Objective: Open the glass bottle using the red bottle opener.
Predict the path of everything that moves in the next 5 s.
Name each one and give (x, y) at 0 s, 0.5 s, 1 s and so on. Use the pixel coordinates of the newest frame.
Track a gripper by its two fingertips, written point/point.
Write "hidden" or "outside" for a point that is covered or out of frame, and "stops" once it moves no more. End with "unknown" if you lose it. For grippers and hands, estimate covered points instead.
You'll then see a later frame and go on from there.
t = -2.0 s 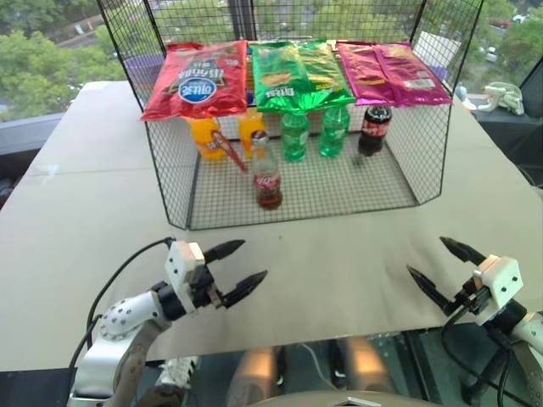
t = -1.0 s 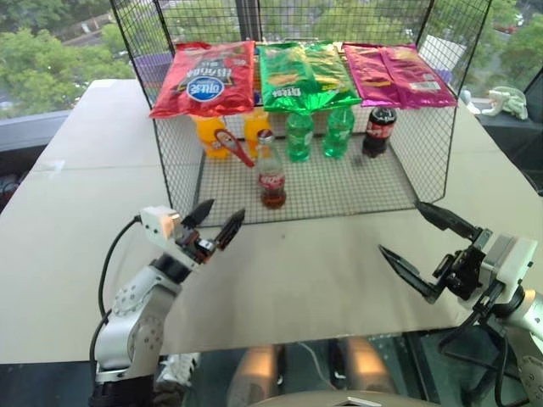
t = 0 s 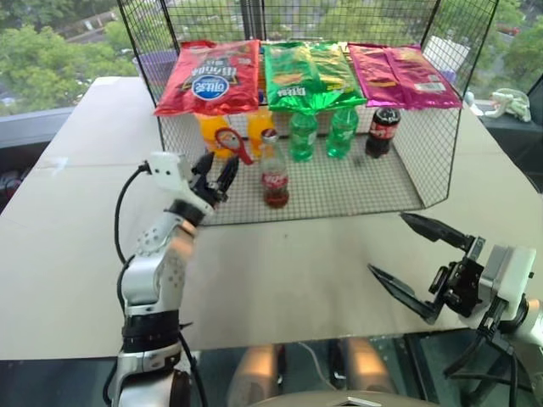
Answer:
red bottle opener: (233, 144) (234, 143) (238, 145) (243, 150) (217, 163) (252, 193) (298, 202) (300, 209) (298, 210) (295, 213) (335, 195)
left gripper: (214, 153)/(238, 155) (218, 145)/(243, 147) (232, 142)/(239, 144) (239, 148)/(243, 151) (210, 154)/(214, 159) (243, 187)/(248, 190) (289, 192)/(294, 197) (294, 200)/(298, 204) (292, 203)/(296, 208) (288, 208)/(294, 221) (252, 182)/(277, 207)
right gripper: (400, 213)/(367, 265) (401, 218)/(370, 268) (402, 218)/(369, 268) (401, 214)/(368, 263) (395, 214)/(363, 255) (353, 208)/(335, 246) (323, 207)/(313, 238) (309, 209)/(299, 240) (303, 224)/(298, 233) (301, 226)/(296, 235) (336, 209)/(331, 216)

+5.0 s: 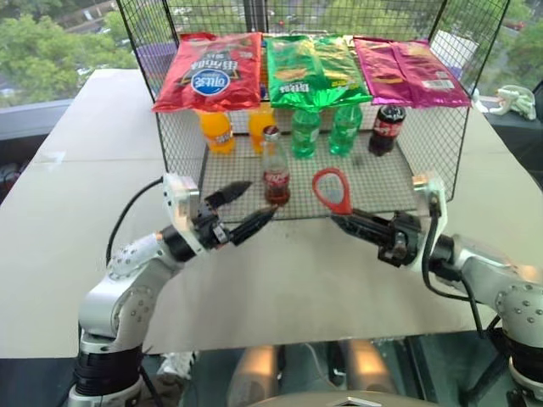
red bottle opener: (335, 195) (361, 204) (373, 218) (377, 218) (381, 211) (384, 208) (387, 215) (367, 213) (347, 206) (336, 206) (327, 204)
glass cola bottle: (275, 170) (276, 170) (274, 170) (283, 185) (298, 210) (308, 228) (311, 232) stops
red metal bottle cap: (271, 131) (271, 131) (270, 131) (279, 146) (295, 170) (308, 189) (315, 200) (316, 203) (316, 203) (313, 203) (310, 202)
left gripper: (252, 182)/(277, 207) (248, 161)/(277, 181) (260, 151)/(288, 169) (276, 163)/(299, 183) (296, 188)/(313, 211) (313, 205)/(323, 231) (314, 199)/(325, 239) (315, 205)/(326, 240) (315, 208)/(326, 239) stops
right gripper: (336, 209)/(331, 216) (362, 216)/(356, 223) (375, 228)/(368, 236) (380, 227)/(373, 235) (383, 221)/(376, 229) (386, 219)/(379, 227) (390, 225)/(381, 231) (373, 218)/(365, 227) (357, 206)/(352, 218) (348, 202)/(345, 216) (341, 198)/(339, 213)

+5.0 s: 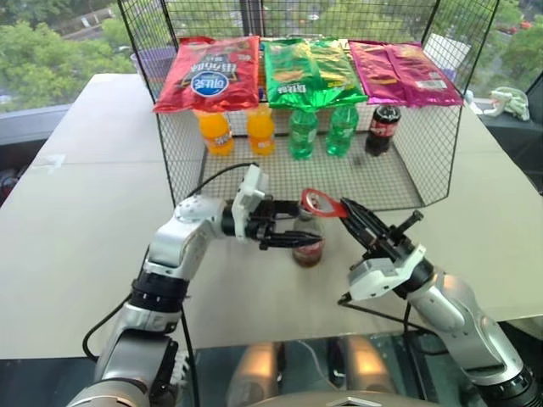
red bottle opener: (327, 204) (322, 202) (316, 202) (320, 201) (327, 200) (327, 199) (339, 181) (338, 192) (335, 194) stops
left gripper: (311, 208)/(323, 238) (308, 203)/(323, 233) (306, 202)/(323, 233) (308, 201)/(325, 232) (310, 200)/(327, 230) (309, 200)/(328, 230) (311, 201)/(327, 231) (312, 201)/(327, 232) (316, 202)/(327, 229) (319, 203)/(327, 226) (315, 206)/(324, 234)
right gripper: (341, 198)/(339, 213) (336, 196)/(333, 212) (329, 197)/(327, 213) (333, 195)/(330, 211) (341, 192)/(338, 209) (339, 194)/(336, 209) (352, 177)/(347, 190) (350, 186)/(345, 202) (348, 188)/(344, 204) stops

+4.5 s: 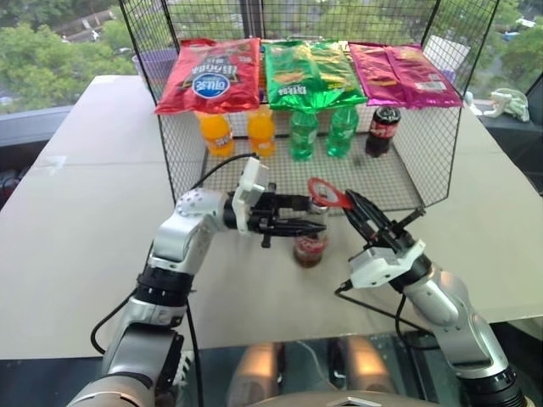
red bottle opener: (333, 195) (332, 196) (331, 197) (332, 195) (333, 192) (334, 193) (334, 194) (327, 191) (338, 191) (337, 166) (391, 198)
red metal bottle cap: (320, 198) (315, 198) (311, 197) (315, 194) (322, 192) (321, 191) (319, 190) (312, 188) (322, 189) hidden hidden
left gripper: (319, 203)/(327, 226) (315, 206)/(324, 234) (311, 209)/(322, 242) (315, 206)/(326, 238) (320, 203)/(331, 234) (320, 203)/(330, 232) (318, 203)/(329, 232) (314, 201)/(326, 230) (319, 204)/(329, 235) stops
right gripper: (346, 190)/(343, 206) (345, 191)/(342, 207) (344, 192)/(341, 209) (346, 190)/(342, 206) (347, 187)/(344, 203) (347, 188)/(343, 204) (346, 190)/(343, 205) (340, 187)/(336, 202) (351, 178)/(354, 195) (350, 153)/(352, 170) (400, 208)/(389, 212)

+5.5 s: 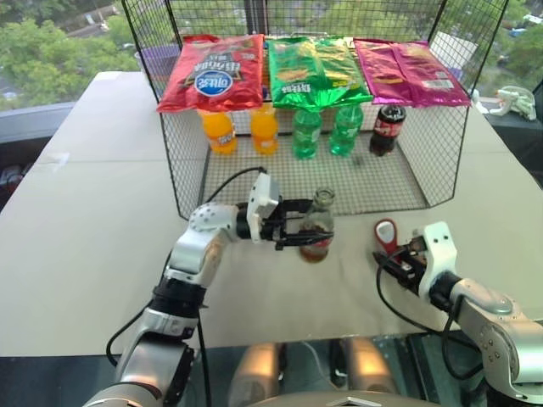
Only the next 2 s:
left gripper: (321, 204)/(333, 235) (320, 202)/(333, 244) (303, 206)/(311, 248) (237, 225)/(258, 251) (171, 244)/(204, 255)
right gripper: (389, 248)/(373, 253) (423, 229)/(390, 251) (428, 214)/(391, 239) (454, 226)/(416, 250) (480, 239)/(440, 260)

